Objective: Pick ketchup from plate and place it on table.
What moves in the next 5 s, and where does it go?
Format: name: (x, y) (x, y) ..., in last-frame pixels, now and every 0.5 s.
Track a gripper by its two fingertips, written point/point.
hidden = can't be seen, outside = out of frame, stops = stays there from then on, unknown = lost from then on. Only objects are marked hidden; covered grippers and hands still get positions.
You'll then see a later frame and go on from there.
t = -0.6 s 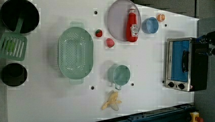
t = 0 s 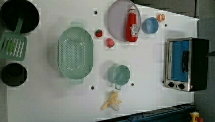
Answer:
red ketchup bottle: (132, 26) (132, 26) (132, 26) (132, 26) (132, 26) (133, 26) (132, 23) (143, 21) (155, 18) (176, 29) (174, 47)
black robot gripper: (214, 42)/(207, 55) (185, 40)/(190, 52) (162, 36)/(173, 45) (145, 32)/(156, 36) (133, 30)/(142, 33) (126, 32)/(133, 34) (125, 30)/(130, 32) (135, 27)/(140, 28) (146, 24)/(151, 24) (166, 34)/(171, 35) (163, 51)/(169, 52)

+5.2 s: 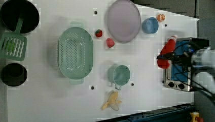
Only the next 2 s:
red ketchup bottle: (167, 53) (146, 61) (142, 63) stops
black robot gripper: (157, 57)/(162, 58) (141, 63)/(146, 65) (147, 58)/(157, 65) (174, 46)/(184, 57) (206, 42)/(208, 57)

